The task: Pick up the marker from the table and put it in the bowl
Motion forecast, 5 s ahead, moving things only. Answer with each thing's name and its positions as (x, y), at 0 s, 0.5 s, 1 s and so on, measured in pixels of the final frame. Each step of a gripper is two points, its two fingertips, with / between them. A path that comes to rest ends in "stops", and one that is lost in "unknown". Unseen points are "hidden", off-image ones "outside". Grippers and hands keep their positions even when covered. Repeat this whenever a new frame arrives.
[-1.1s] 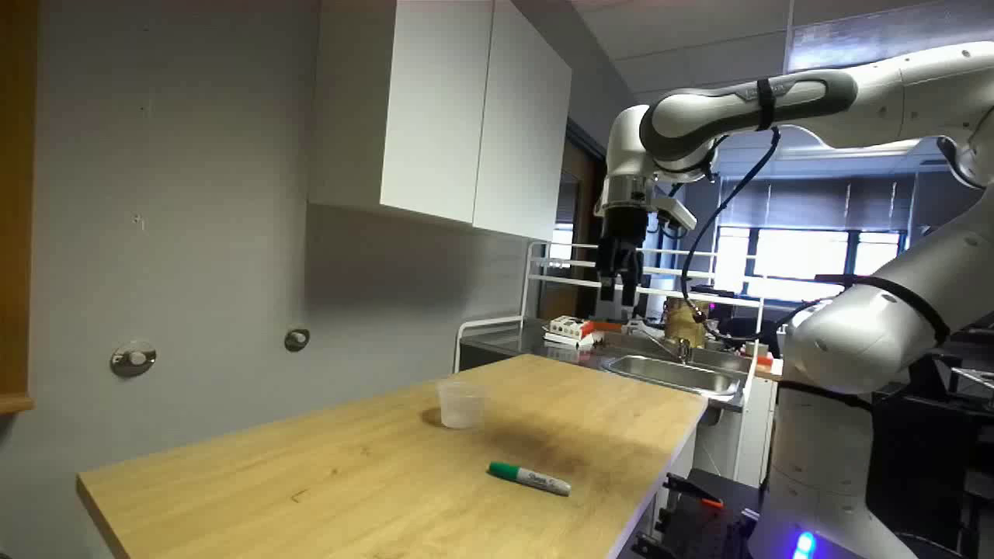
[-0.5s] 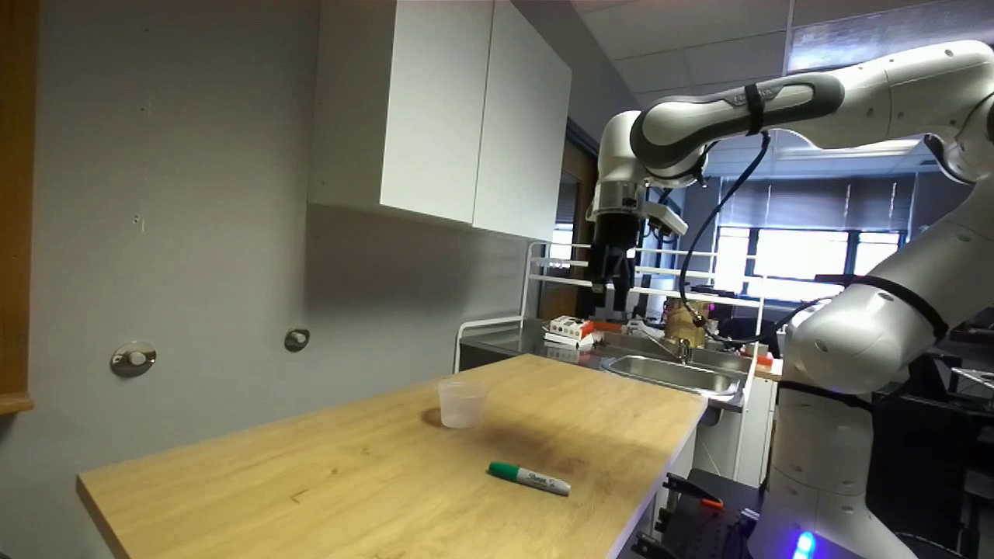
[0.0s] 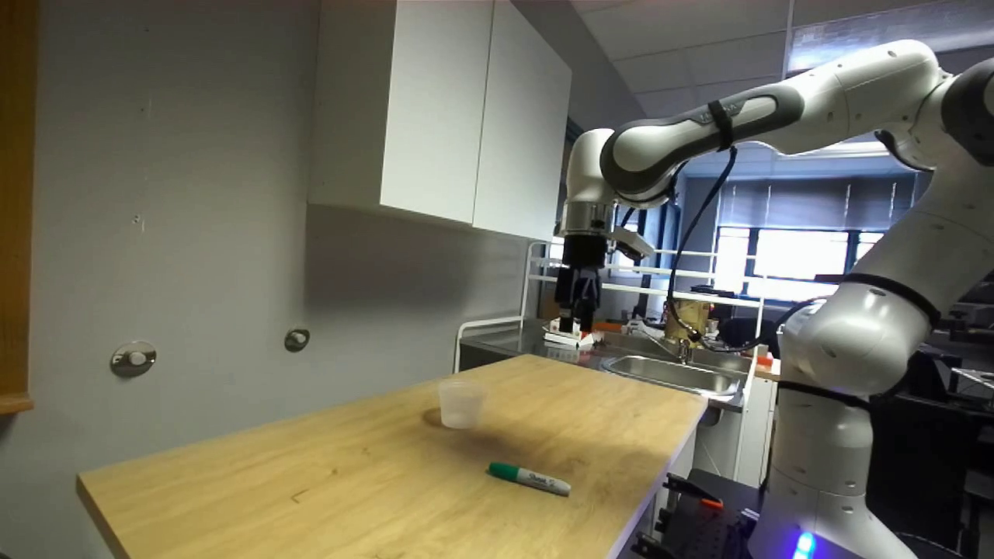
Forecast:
green-capped marker: (530, 478) (530, 478) (530, 478) (530, 478) (530, 478) (530, 475) (525, 462) (500, 411) (465, 339) (459, 306) (452, 312)
gripper: (584, 330)/(566, 331) (550, 370)/(532, 376) (532, 415)/(515, 427) (526, 443)/(510, 457) (530, 461)/(517, 476) (528, 471)/(523, 477) (522, 462)/(518, 466) (495, 405)/(490, 409) (462, 335)/(456, 337) (458, 298)/(452, 300) (451, 309)/(444, 311)

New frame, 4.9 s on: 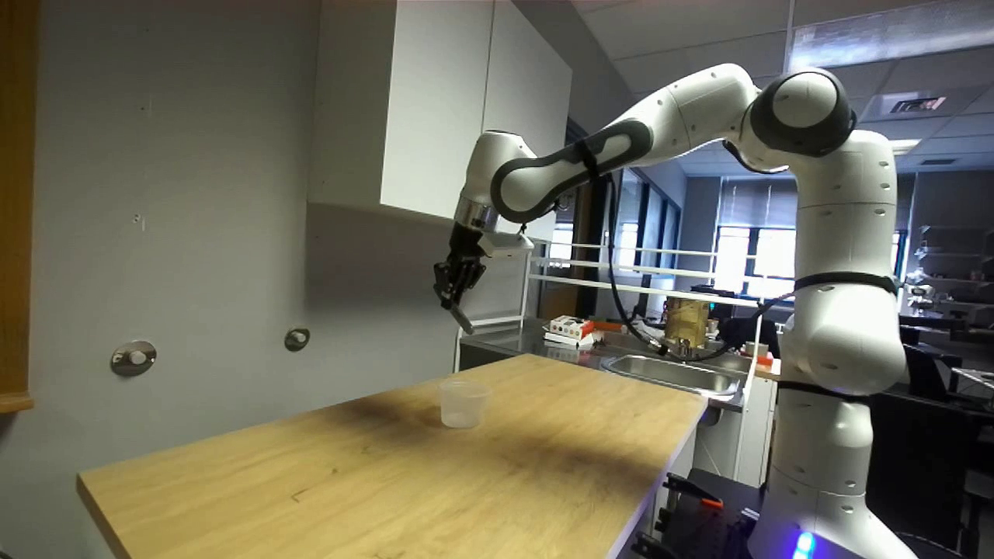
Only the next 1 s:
green-capped marker: (453, 307) (445, 344) (443, 361)
gripper: (453, 305)/(446, 306) (444, 343)/(437, 344) (445, 359)/(438, 361)

